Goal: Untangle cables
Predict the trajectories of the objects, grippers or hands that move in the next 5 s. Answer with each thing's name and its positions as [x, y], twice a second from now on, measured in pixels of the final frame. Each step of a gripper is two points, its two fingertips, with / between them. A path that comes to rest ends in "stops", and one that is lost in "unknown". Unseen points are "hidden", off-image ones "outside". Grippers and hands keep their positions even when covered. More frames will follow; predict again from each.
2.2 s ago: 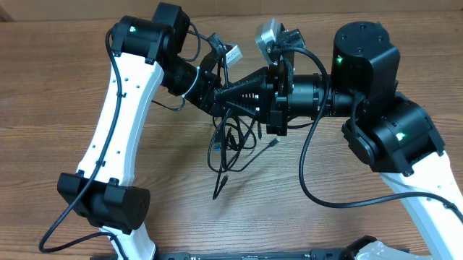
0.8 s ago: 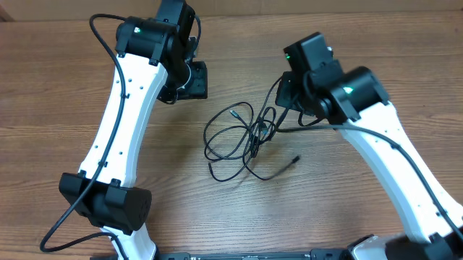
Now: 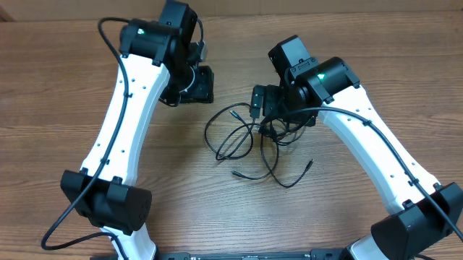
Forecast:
short black cable with silver plugs: [241, 139] [245, 143] [245, 143] [245, 143] [244, 143] [244, 133] [237, 114] [220, 104] [208, 95] [216, 85] [206, 86]
long black cable: [281, 139] [293, 135] [293, 135] [293, 135] [293, 135] [292, 131] [289, 120] [274, 115] [257, 111] [247, 104] [240, 100]
robot's left gripper: [191, 100]/[211, 99] [221, 125]/[238, 127] [225, 123]/[245, 131] [222, 137]/[240, 144] [228, 142]/[240, 147] [235, 133]/[235, 133] [240, 84]/[241, 84] [228, 60]/[228, 60] [178, 50]/[179, 50] [201, 20]/[201, 20] [202, 40]/[202, 40]
robot's right gripper: [254, 111]/[291, 117] [252, 107]/[288, 114] [252, 107]/[288, 114] [293, 91]/[326, 107] [309, 90]/[341, 108] [308, 96]/[340, 113] [292, 110]/[322, 126] [287, 122]/[316, 137] [285, 122]/[313, 137] [279, 123]/[306, 137] [265, 125]/[293, 136]

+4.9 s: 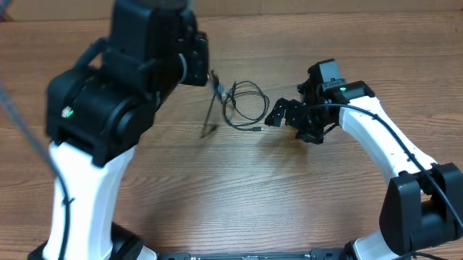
short black cable with silver plugs: [207, 92] [203, 58] [159, 119] [181, 118] [203, 116] [205, 119] [179, 121] [153, 123] [152, 117] [152, 112] [148, 112]
long black cable: [240, 105] [237, 79] [179, 119] [196, 124] [214, 128] [228, 129] [222, 136] [217, 143] stops
robot's left gripper: [195, 41]/[195, 41] [150, 2]/[151, 2] [188, 28]/[188, 28] [215, 9]/[215, 9] [188, 39]/[188, 39] [210, 44]/[210, 44] [203, 45]/[203, 45] [153, 54]/[153, 54] [168, 47]/[168, 47] [149, 52]/[149, 52] [115, 60]/[115, 60]
robot's right gripper: [267, 124]/[295, 135] [264, 126]/[293, 136] [262, 125]/[290, 136] [250, 115]/[273, 126] [240, 97]/[257, 104] [222, 120]/[238, 114] [232, 119]/[246, 116] [241, 116]/[262, 118] [244, 121]/[265, 125] [245, 123]/[267, 128] [245, 124]/[267, 129]

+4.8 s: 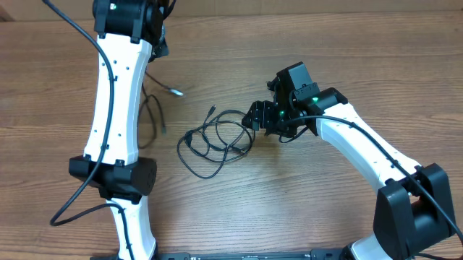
short black cable with silver plugs: [152, 109] [143, 117] [135, 126] [130, 131] [130, 131] [130, 131] [130, 130] [130, 130] [127, 132] [107, 121] [112, 130]
robot's left gripper: [131, 55]/[131, 55] [98, 80]/[98, 80] [120, 96]/[145, 90] [126, 87]/[158, 77] [21, 92]/[56, 54] [40, 93]/[74, 58] [96, 91]/[122, 68] [117, 99]/[129, 88] [115, 99]/[115, 99] [77, 73]/[77, 73] [65, 97]/[65, 97]
robot's right gripper: [245, 124]/[267, 128] [244, 123]/[267, 128] [242, 122]/[267, 127] [237, 123]/[261, 128] [207, 85]/[229, 85] [190, 94]/[219, 89] [197, 103]/[227, 101] [202, 105]/[233, 103] [203, 106]/[235, 103] [206, 109]/[237, 108] [208, 113]/[240, 112]

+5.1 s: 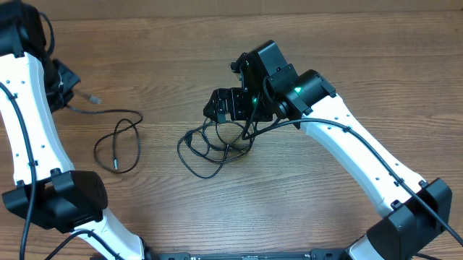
short black cable with silver plugs: [114, 132] [78, 167] [84, 139] [82, 90] [99, 110] [102, 134] [102, 109] [118, 57] [119, 69] [121, 80] [121, 90]
robot's left gripper: [61, 108]/[61, 108] [28, 131]/[28, 131] [31, 88]/[31, 88] [28, 42]/[28, 41] [67, 82]/[67, 82] [79, 104]/[79, 104] [79, 33]/[79, 33] [87, 1]/[87, 1] [85, 43]/[85, 43] [106, 62]/[106, 62] [110, 67]/[110, 67]

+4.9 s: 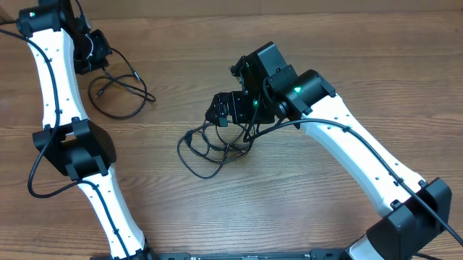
robot's left gripper: [108, 64]/[108, 64] [111, 80]/[111, 80] [99, 88]/[101, 87] [87, 93]/[94, 88] [85, 104]/[99, 95] [66, 107]/[87, 91] [58, 103]/[85, 80] [54, 52]/[66, 37] [106, 60]/[106, 60] [101, 86]/[101, 86] [92, 94]/[92, 94]

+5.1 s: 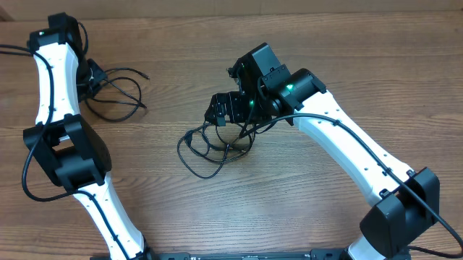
robot's left gripper: [93, 97]/[93, 97] [94, 109]/[94, 109] [88, 117]/[88, 117] [88, 114]/[88, 114] [94, 112]/[96, 111] [81, 88]/[96, 74] [52, 73]/[79, 43] [53, 108]/[77, 82] [75, 120]/[98, 96] [84, 116]/[95, 106] [89, 112]/[89, 112]
robot's right gripper: [209, 119]/[241, 116] [210, 120]/[241, 118] [210, 120]/[241, 117] [210, 119]/[241, 117] [210, 120]/[241, 117] [209, 118]/[240, 116] [197, 107]/[227, 105] [200, 108]/[231, 108] [203, 106]/[234, 106] stops

